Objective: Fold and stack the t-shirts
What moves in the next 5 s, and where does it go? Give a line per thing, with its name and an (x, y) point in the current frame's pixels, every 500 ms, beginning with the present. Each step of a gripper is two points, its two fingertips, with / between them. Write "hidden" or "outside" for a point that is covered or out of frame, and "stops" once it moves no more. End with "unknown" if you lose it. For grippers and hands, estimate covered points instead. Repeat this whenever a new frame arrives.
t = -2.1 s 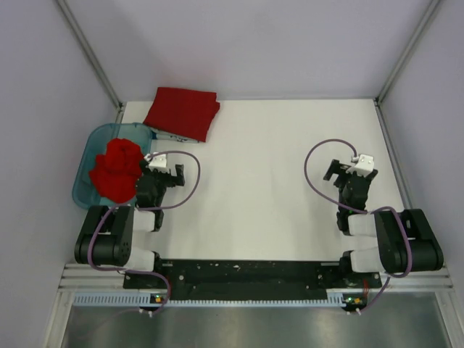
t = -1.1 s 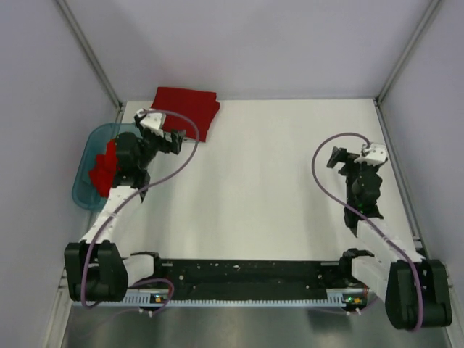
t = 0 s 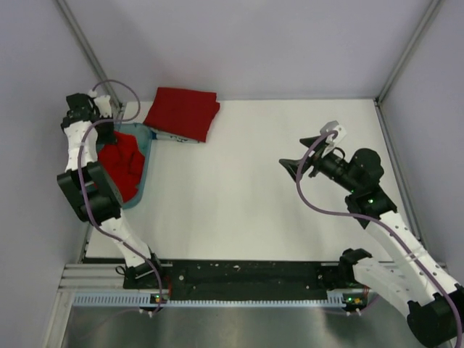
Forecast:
bright red t-shirt: (119, 167) (204, 130) (256, 159) (276, 185) (270, 178) (254, 152) (279, 169) (280, 170) (285, 164) (303, 143) (316, 172)
robot's left gripper: (115, 141)/(115, 141) (177, 102)/(177, 102) (239, 154)/(249, 169) (166, 129)/(188, 137) (147, 147)/(171, 156) (121, 119)/(150, 126) (233, 157)/(243, 178) (266, 194)/(276, 208) (280, 193)/(281, 194) (248, 147)/(248, 147) (202, 153)/(202, 153)
robot's right gripper: (280, 159)/(300, 139) (282, 152)/(303, 138) (293, 166)/(315, 159) (259, 213)/(272, 200) (236, 190)/(236, 189) (303, 59)/(303, 59) (348, 137)/(349, 137) (350, 138)/(350, 138) (352, 134)/(353, 134) (393, 92)/(393, 92) outside

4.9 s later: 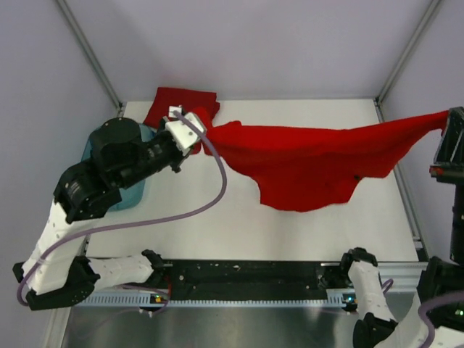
bright red t-shirt: (313, 159) (324, 207) (281, 184) (280, 181) (280, 181) (280, 181) (280, 180) (281, 181) (281, 180) (277, 179) (250, 179)
robot's left gripper: (204, 135)/(204, 135) (224, 175)/(224, 175) (221, 145)/(232, 156) (218, 151)/(227, 163) (217, 178)/(225, 192) (219, 185)/(219, 185) (223, 184)/(223, 184) (230, 184)/(233, 194) (228, 188)/(230, 194) (220, 184)/(220, 184) (173, 118)/(173, 118)
robot's right gripper: (460, 101)/(462, 102) (413, 86)/(414, 86) (309, 102)/(314, 104) (296, 148)/(316, 148) (300, 219)/(320, 221) (302, 224)/(303, 224) (308, 215)/(309, 215) (307, 217)/(308, 217) (307, 218)/(308, 219) (312, 213)/(313, 213) (339, 165)/(340, 165)

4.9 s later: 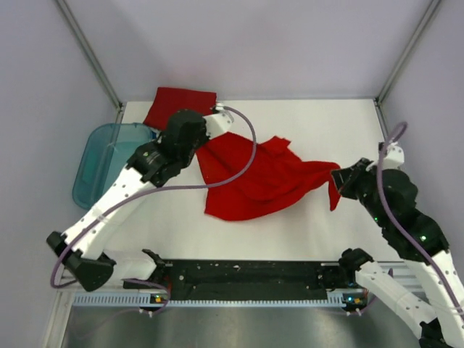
bright red t-shirt: (257, 177) (235, 185) (248, 189) (251, 190) (251, 190) (270, 174) (267, 164) (272, 137) (314, 94) (292, 149) (283, 175)
robot's left gripper: (187, 127)/(187, 127) (181, 102)/(182, 102) (203, 126)/(215, 148) (203, 213)/(203, 237) (213, 204)/(214, 222) (200, 182)/(200, 182) (157, 120)/(157, 120) (191, 81)/(191, 81) (197, 40)/(197, 40) (208, 165)/(208, 165) (199, 193)/(199, 193)
robot's right gripper: (333, 170)/(334, 170) (332, 178)/(333, 179) (323, 186)/(324, 186) (322, 186)/(322, 186) (322, 186)/(323, 186) (339, 164)/(340, 164) (395, 129)/(395, 129) (352, 78)/(353, 78) (401, 33)/(402, 33) (328, 197)/(328, 197) (326, 206)/(335, 217)

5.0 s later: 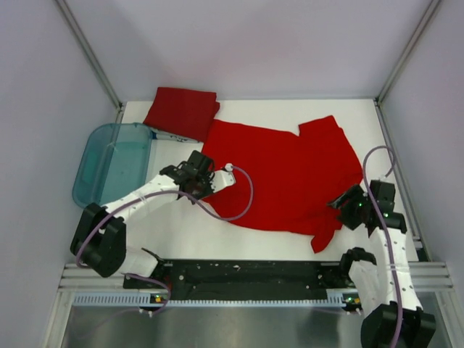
bright red t-shirt: (283, 176) (281, 179) (283, 172) (283, 167) (283, 165) (283, 165) (283, 165) (281, 164) (281, 166) (277, 163) (277, 160)
robot's left gripper: (199, 195)/(199, 195) (198, 210)/(198, 210) (201, 210)/(201, 210) (204, 208)/(204, 208) (202, 206)/(202, 206) (202, 203)/(202, 203) (201, 203)/(201, 203) (198, 198)/(198, 198) (192, 195)/(192, 195) (197, 187)/(197, 187) (198, 176)/(198, 176)
robot's right gripper: (328, 204)/(337, 216) (340, 186)/(346, 191) (334, 147)/(340, 151) (336, 165)/(351, 171) (300, 203)/(308, 195) (311, 229)/(316, 218) (313, 227)/(315, 221) (337, 216)/(338, 215) (354, 205)/(354, 205) (343, 167)/(343, 166) (337, 153)/(337, 152)

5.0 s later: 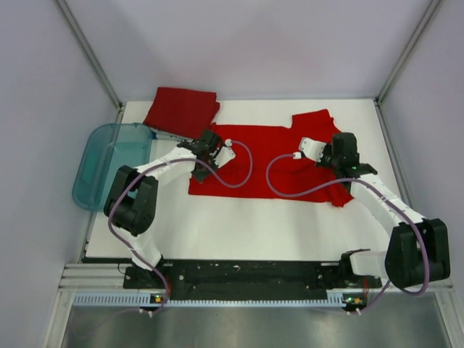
robot's left gripper: (198, 176)/(198, 176) (188, 162)/(196, 174) (189, 174)/(196, 182) (188, 176)/(195, 187) (192, 188)/(195, 198) (195, 191)/(195, 191) (195, 191)/(195, 191) (195, 191)/(195, 191) (195, 191)/(195, 191) (194, 191)/(194, 191) (197, 194)/(197, 194)
robot's right gripper: (337, 153)/(337, 152) (334, 153)/(334, 152) (326, 144)/(327, 143) (335, 127)/(349, 121) (339, 192)/(348, 198) (333, 211)/(336, 220) (341, 203)/(341, 211) (343, 200)/(343, 209) (344, 198)/(344, 202) (357, 201)/(357, 202) (375, 193)/(375, 200)

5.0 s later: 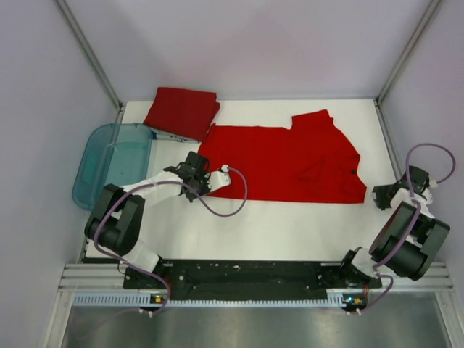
bright red t-shirt: (281, 162) (281, 162) (283, 170) (283, 172) stops
robot's left gripper: (197, 194)/(197, 194) (197, 196)/(197, 196) (199, 213)/(199, 213) (190, 188)/(196, 201) (193, 189)/(201, 200) (193, 189)/(200, 200) (191, 189)/(199, 199) (190, 186)/(198, 197) (189, 186)/(197, 197) (198, 206)/(203, 220) (195, 213)/(199, 225)
robot's right gripper: (375, 193)/(376, 199) (343, 174)/(344, 174) (358, 194)/(359, 195) (349, 167)/(356, 171) (311, 182)/(321, 185) (303, 173)/(312, 176) (297, 158)/(302, 159) (317, 181)/(317, 181) (301, 163)/(301, 163) (354, 176)/(372, 195) (353, 205)/(359, 214)

